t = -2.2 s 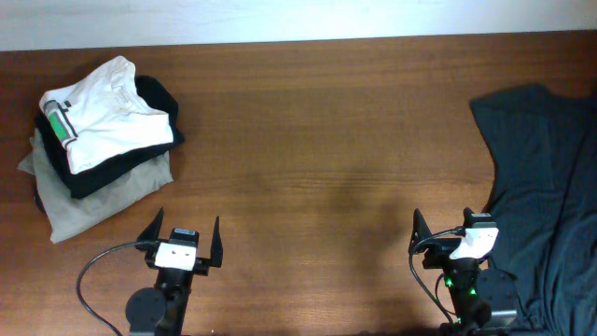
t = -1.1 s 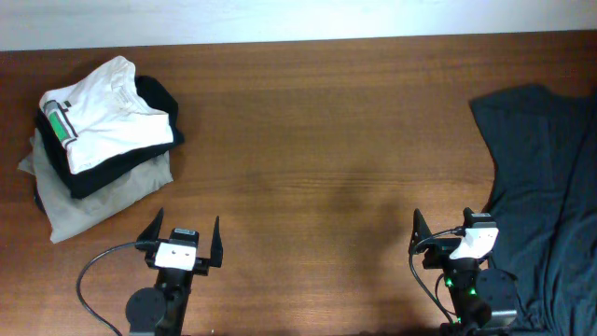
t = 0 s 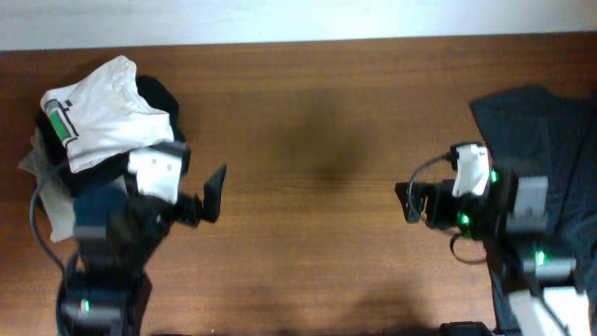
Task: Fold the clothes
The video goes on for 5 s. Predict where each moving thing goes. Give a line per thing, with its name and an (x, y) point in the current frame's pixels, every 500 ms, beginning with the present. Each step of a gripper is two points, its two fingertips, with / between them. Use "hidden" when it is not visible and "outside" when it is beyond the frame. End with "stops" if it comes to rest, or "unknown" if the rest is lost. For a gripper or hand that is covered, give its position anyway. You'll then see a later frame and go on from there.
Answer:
dark green t-shirt: (550, 205) (548, 205) (546, 205) (545, 206) (469, 189) (390, 181) (371, 184) (372, 185) (378, 185) (357, 181) (341, 177)
robot's left gripper: (165, 149)/(221, 167) (200, 153)/(244, 166) (203, 155)/(246, 169) (203, 156)/(246, 169) (203, 156)/(246, 169) (213, 162)/(250, 168) (219, 186)/(241, 190) (219, 187)/(237, 190) (243, 126)/(267, 134) (208, 150)/(210, 149) (230, 142)/(248, 143)
robot's right gripper: (398, 183)/(441, 181) (536, 129)/(563, 160) (531, 171)/(532, 172) (453, 113)/(459, 116) (463, 134)/(463, 134) (322, 147)/(350, 142) (502, 179)/(527, 201) (562, 142)/(563, 143) (508, 127)/(520, 152) (489, 157)/(508, 172) (452, 113)/(455, 115)

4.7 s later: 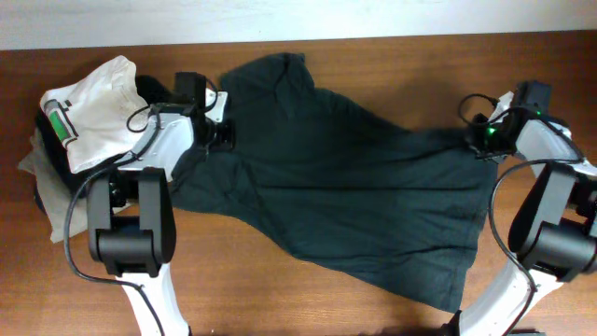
dark green t-shirt: (341, 179) (341, 176) (339, 175) (328, 171) (338, 168) (329, 162) (326, 161) (326, 161) (318, 180) (318, 189) (320, 193)
robot's left gripper: (224, 142)/(233, 142) (226, 141)/(251, 143) (225, 139)/(253, 143) (232, 136)/(232, 136) (219, 121)/(235, 122) (230, 109)/(233, 109) (174, 74)/(206, 78) (205, 233)/(228, 226) (201, 239)/(201, 239) (175, 261)/(189, 257) (241, 152)/(241, 152)
robot's right gripper: (459, 140)/(465, 144) (467, 70)/(477, 78) (489, 180)/(490, 181) (491, 118)/(514, 135) (486, 182)/(493, 186) (443, 121)/(467, 136) (448, 178)/(475, 193) (436, 201)/(465, 217) (438, 186)/(467, 203) (474, 226)/(479, 228) (415, 168)/(416, 169)

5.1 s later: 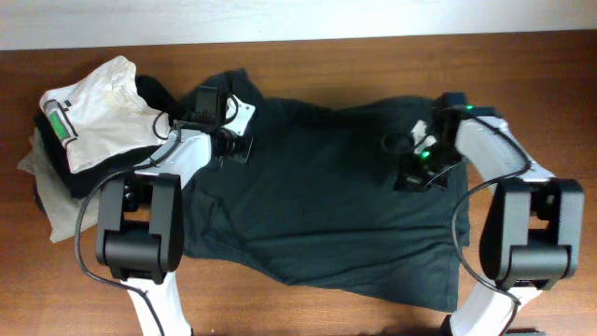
dark green t-shirt: (321, 194) (321, 194) (319, 177) (317, 177) (325, 174) (340, 169) (348, 168) (349, 168) (349, 168) (343, 155) (341, 145)
robot's left gripper: (249, 148)/(249, 148) (247, 133)/(247, 133) (255, 118)/(255, 118) (229, 138)/(239, 139) (226, 206)/(229, 206) (233, 149)/(244, 150) (232, 176)/(251, 178) (251, 196)/(251, 196) (251, 183)/(252, 183) (243, 174)/(243, 174) (229, 138)/(257, 149)
robot's right gripper: (395, 190)/(397, 191) (386, 216)/(396, 217) (405, 278)/(420, 283) (424, 161)/(437, 167) (448, 122)/(458, 128) (442, 116)/(449, 121) (459, 135)/(483, 149) (452, 185)/(479, 201) (478, 283)/(488, 305) (503, 229)/(503, 229) (480, 150)/(494, 172)

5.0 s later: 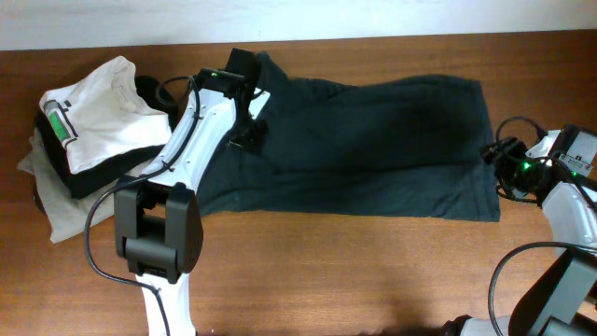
robot's left gripper: (229, 138)/(257, 149) (239, 161)/(256, 164) (276, 142)/(276, 142) (217, 150)/(239, 151) (223, 121)/(223, 121) (231, 97)/(252, 104) (203, 184)/(203, 184) (181, 187)/(189, 186) (229, 121)/(249, 124) (225, 129)/(247, 133) (207, 161)/(220, 162)
robot's right gripper: (480, 150)/(494, 172) (457, 189)/(470, 208) (457, 188)/(470, 208) (457, 188)/(471, 207) (457, 188)/(471, 207) (457, 187)/(471, 207) (459, 190)/(474, 209) (463, 165)/(484, 181) (462, 166)/(466, 169) (497, 149)/(497, 149) (499, 146)/(499, 146)

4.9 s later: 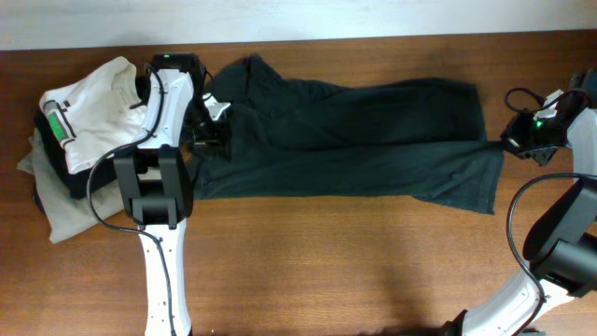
dark green t-shirt: (336, 137) (329, 137) (325, 138) (325, 139) (325, 142) (325, 145) (332, 149) (326, 161) (353, 178) stops
robot's left gripper: (215, 159)/(233, 160) (194, 157)/(206, 156) (189, 159)/(189, 159) (188, 159)/(188, 159) (187, 160)/(187, 160) (188, 157)/(203, 154) (206, 161)/(223, 160) (212, 213)/(213, 213) (218, 110)/(251, 112) (273, 123)/(277, 124) (252, 87)/(273, 93)
robot's right gripper: (501, 145)/(501, 145) (479, 141)/(480, 141) (479, 176)/(498, 192) (485, 185)/(498, 196) (465, 203)/(465, 203) (471, 175)/(487, 188) (500, 217)/(517, 230) (468, 202)/(486, 219) (536, 185)/(551, 206) (513, 137)/(530, 155) (524, 124)/(541, 140)

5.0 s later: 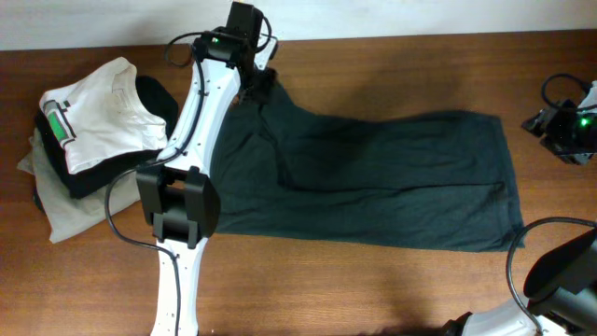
dark green t-shirt: (353, 177) (347, 174) (347, 174) (347, 175) (347, 176) (347, 179) (348, 186) (346, 190) (343, 193) (345, 198) (345, 200)
robot's left gripper: (252, 87)/(273, 93) (212, 119)/(216, 119) (262, 116)/(262, 116) (253, 98)/(253, 98) (259, 95)/(259, 95) (252, 94)/(252, 94) (243, 173)/(244, 174) (225, 179)/(229, 180) (252, 182)/(254, 182) (230, 192)/(230, 192) (219, 146)/(241, 148)
robot's right gripper: (524, 124)/(541, 140) (523, 126)/(540, 142) (523, 126)/(540, 142) (480, 100)/(500, 112) (469, 105)/(469, 105) (499, 135)/(499, 135) (505, 152)/(505, 152) (525, 198)/(525, 198) (530, 205)/(530, 205) (535, 210)/(535, 211) (501, 165)/(510, 183)

